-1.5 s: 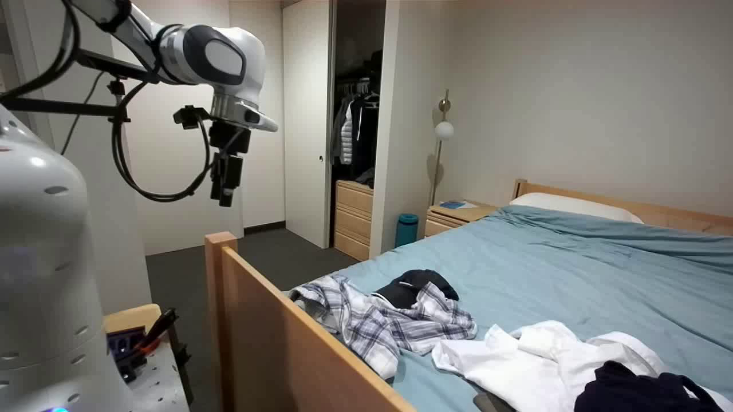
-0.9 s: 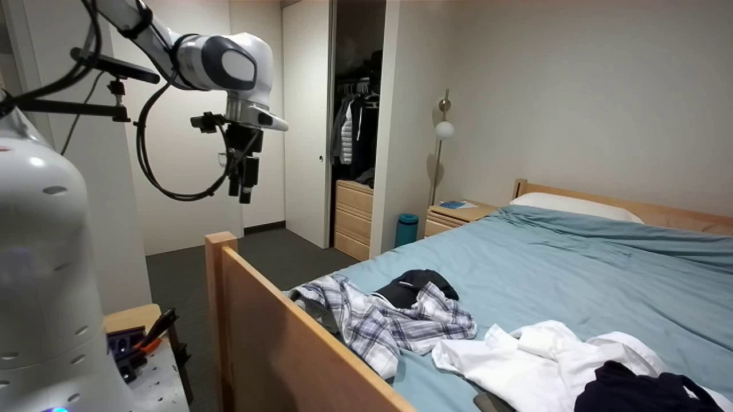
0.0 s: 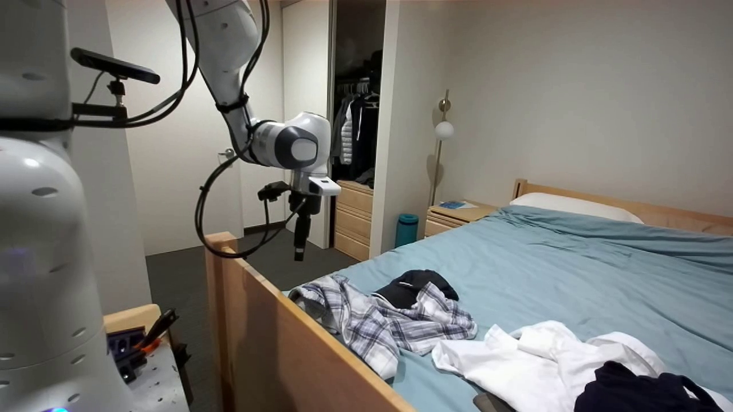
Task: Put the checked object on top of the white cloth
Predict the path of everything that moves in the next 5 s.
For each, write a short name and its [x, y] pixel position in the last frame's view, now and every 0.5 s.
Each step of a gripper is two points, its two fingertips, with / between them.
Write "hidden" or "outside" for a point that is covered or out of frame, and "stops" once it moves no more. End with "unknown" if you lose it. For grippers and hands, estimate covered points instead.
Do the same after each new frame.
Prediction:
gripper: [299, 260]/[302, 248] [295, 261]/[298, 249] [318, 255]/[307, 246] [320, 256]/[303, 248] [322, 258]/[297, 253] [334, 259]/[304, 260] [342, 254]/[311, 257] [345, 263]/[314, 270] [350, 284]/[320, 292] [356, 288]/[335, 295] [374, 275]/[368, 277]

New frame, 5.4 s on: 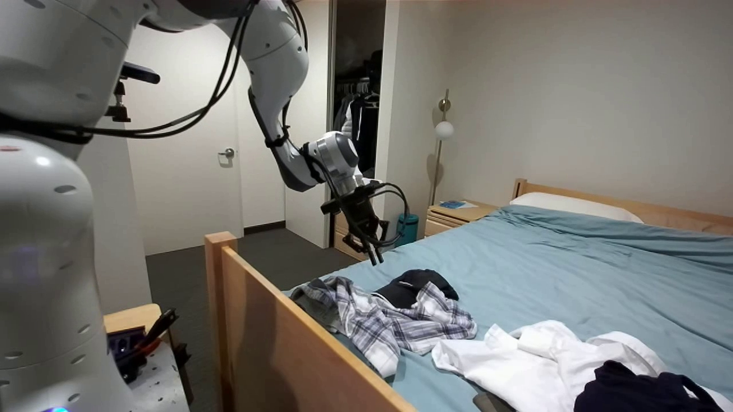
gripper: [382, 263]/[377, 265] [362, 263]/[342, 271] [354, 272]/[326, 284] [348, 294]/[322, 304] [349, 299]/[335, 305] [365, 286]/[363, 287] [375, 280]/[372, 281] [430, 231]/[427, 232] [448, 209]/[438, 212] [375, 247]/[351, 252] [376, 245]/[344, 250]

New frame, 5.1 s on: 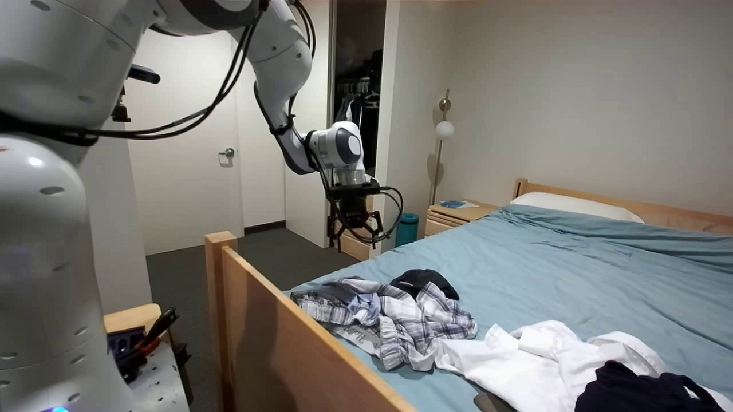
checked shirt: [386, 320] [386, 320] [386, 320] [388, 322] [390, 322] [392, 318] [408, 307] [473, 274] [565, 276] [637, 279] [624, 298]
black cap: [417, 291] [417, 291] [417, 291] [417, 291] [419, 290] [421, 290] [434, 284] [456, 285] [468, 288] [476, 291] [476, 292]
gripper: [373, 249]/[342, 253] [375, 265]/[345, 268] [365, 271]/[336, 273] [369, 295]/[342, 300] [367, 299]/[351, 305] [367, 297]/[364, 298] [415, 261]/[413, 262] [503, 209]/[500, 210] [614, 175]/[610, 177] outside/[731, 154] [705, 175]/[699, 177]

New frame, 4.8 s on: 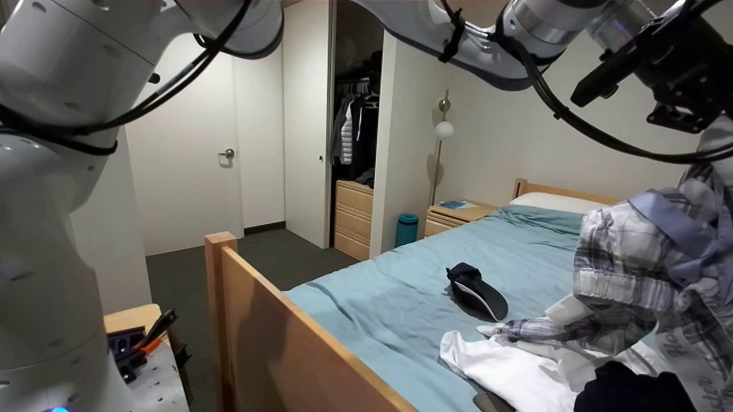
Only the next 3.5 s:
checked shirt: [653, 280] [582, 324] [527, 339] [518, 341] stops
gripper: outside [575, 227]/[572, 227] [456, 272]/[448, 272] [417, 279]/[395, 276] [433, 278]/[403, 282] [447, 265]/[421, 278] [440, 260]/[415, 274] [412, 237]/[388, 248]

